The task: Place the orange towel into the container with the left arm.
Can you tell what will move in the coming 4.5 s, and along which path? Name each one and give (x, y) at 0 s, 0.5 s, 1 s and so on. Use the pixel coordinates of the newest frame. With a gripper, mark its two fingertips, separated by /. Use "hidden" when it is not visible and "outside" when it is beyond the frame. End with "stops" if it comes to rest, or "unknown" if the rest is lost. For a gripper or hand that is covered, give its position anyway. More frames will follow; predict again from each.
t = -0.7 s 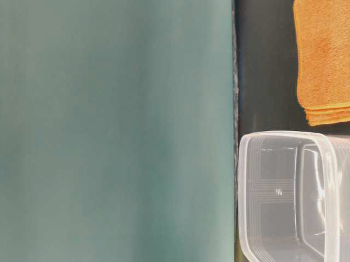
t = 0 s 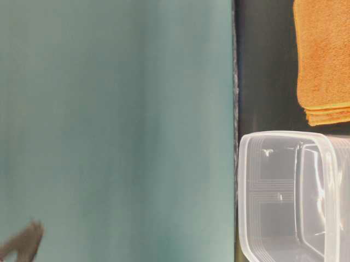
orange towel: (326, 60) (326, 60) (326, 60) (326, 60) (326, 60) (327, 58) (229, 95) (197, 146) (264, 185) (305, 209)
black robot gripper: (41, 226)/(34, 223) (88, 140)/(83, 136) (149, 80)/(146, 77) (233, 62)/(231, 59) (317, 44)/(316, 41) (341, 35)/(339, 32) (222, 91)/(219, 88) (160, 157)/(153, 149) (193, 199)/(179, 184) (213, 224)/(195, 205)

